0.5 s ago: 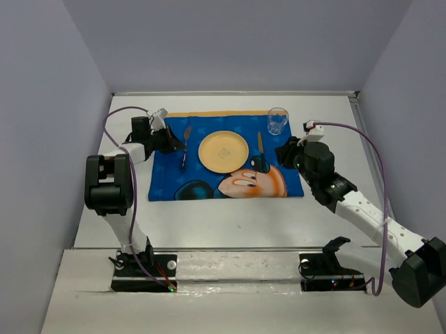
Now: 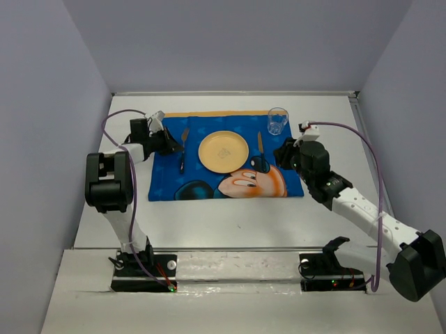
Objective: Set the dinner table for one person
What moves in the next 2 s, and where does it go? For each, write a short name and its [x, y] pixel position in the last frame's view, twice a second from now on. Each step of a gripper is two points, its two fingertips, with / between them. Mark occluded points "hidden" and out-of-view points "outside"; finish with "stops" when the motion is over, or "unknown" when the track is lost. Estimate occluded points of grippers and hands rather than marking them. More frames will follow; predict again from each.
robot's left gripper: [184, 148]/[184, 148] [184, 151]/[184, 151] [176, 152]/[189, 146] [154, 117]/[176, 116] [125, 143]/[151, 143]
robot's right gripper: [275, 150]/[280, 150] [274, 150]/[279, 150] [274, 150]/[279, 150] [283, 145]/[289, 145] [300, 142]/[320, 140]

